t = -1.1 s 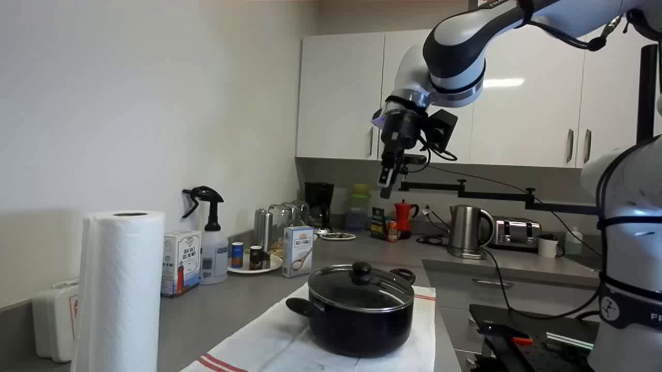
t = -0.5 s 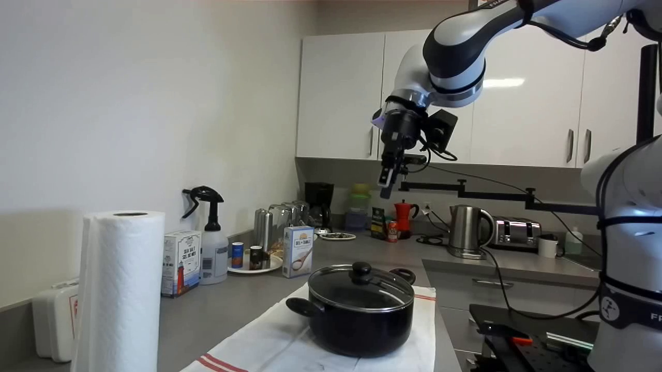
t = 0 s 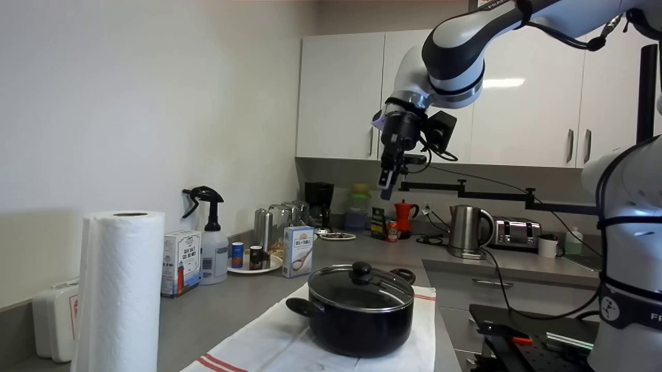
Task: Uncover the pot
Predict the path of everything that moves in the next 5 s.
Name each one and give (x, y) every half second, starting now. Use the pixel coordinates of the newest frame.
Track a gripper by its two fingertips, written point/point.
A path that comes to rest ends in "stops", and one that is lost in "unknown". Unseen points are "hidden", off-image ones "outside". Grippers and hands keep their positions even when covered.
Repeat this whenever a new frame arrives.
glass pot lid with black knob: (361, 286) (361, 286) (361, 286) (361, 286) (361, 286) (362, 286) (364, 287) (362, 277) (364, 276) (368, 303) (364, 327)
gripper: (384, 200)/(381, 190) (381, 220)/(371, 217) (382, 247)/(367, 253) (372, 255)/(355, 264) (368, 259)/(350, 268) (368, 265)/(355, 271) (369, 267)/(359, 272) (367, 255)/(357, 259) (368, 251)/(359, 256) (370, 272)/(366, 282) (377, 309)/(381, 328)

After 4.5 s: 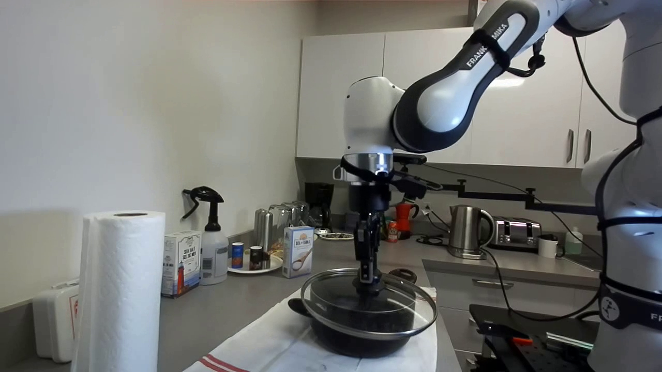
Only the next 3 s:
glass pot lid with black knob: (368, 302) (365, 326) (361, 350) (358, 371) (354, 371) (351, 371) (348, 371)
gripper: (370, 271)/(365, 280) (376, 306)/(379, 324) (383, 346)/outside (362, 371)/outside outside outside (341, 346)/outside

